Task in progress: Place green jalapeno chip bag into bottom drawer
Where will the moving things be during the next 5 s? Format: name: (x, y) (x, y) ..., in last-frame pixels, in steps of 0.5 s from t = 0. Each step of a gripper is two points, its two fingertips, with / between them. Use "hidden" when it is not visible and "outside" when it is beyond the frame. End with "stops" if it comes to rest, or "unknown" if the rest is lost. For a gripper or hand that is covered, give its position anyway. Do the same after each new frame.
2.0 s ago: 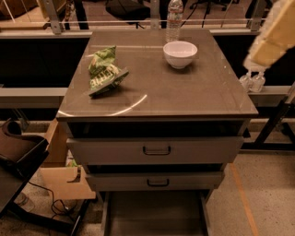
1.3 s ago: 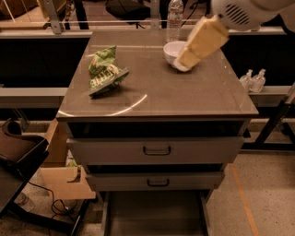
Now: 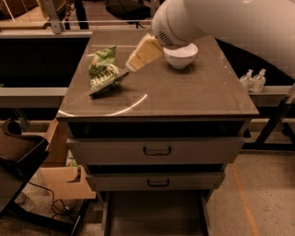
green jalapeno chip bag: (105, 73) (105, 73) (105, 73) (104, 73) (103, 72) (100, 72) (98, 72) (97, 72) (98, 69) (104, 66) (121, 64)
robot gripper: (130, 70)/(128, 65) (115, 72)/(115, 65) (99, 73)/(103, 65) (88, 77)/(94, 67) (87, 85)/(94, 73) (86, 89)/(93, 77) (87, 87)/(92, 78) (87, 85)/(90, 80) (90, 82)/(93, 77) (98, 78)/(101, 74) (116, 76)/(118, 71)

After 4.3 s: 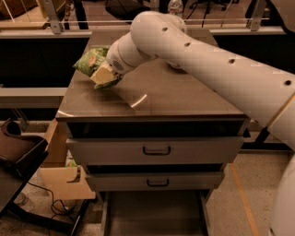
green jalapeno chip bag: (99, 66) (115, 64) (136, 73) (160, 103) (189, 138) (199, 168) (197, 188) (199, 190) (205, 202) (204, 211) (198, 216)
robot gripper: (93, 79)/(95, 75) (110, 77)/(113, 72) (130, 86)/(134, 79) (155, 115)/(160, 105) (184, 149)/(191, 137) (194, 178)/(201, 168) (193, 195)/(199, 186) (194, 197)/(200, 189) (201, 208)/(206, 201) (200, 215)/(205, 208) (195, 219)/(199, 212)

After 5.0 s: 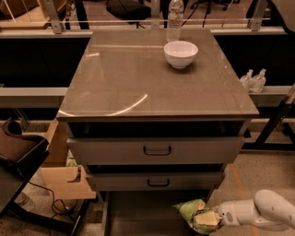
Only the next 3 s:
green jalapeno chip bag: (198, 216) (192, 221) (187, 221) (182, 218) (180, 218) (180, 220) (180, 223)
robot gripper: (195, 219)/(199, 212) (189, 222)/(193, 216) (185, 222)/(189, 216) (179, 219)/(183, 213) (176, 218)/(180, 212) (176, 219)/(179, 211) (174, 220)/(178, 210)

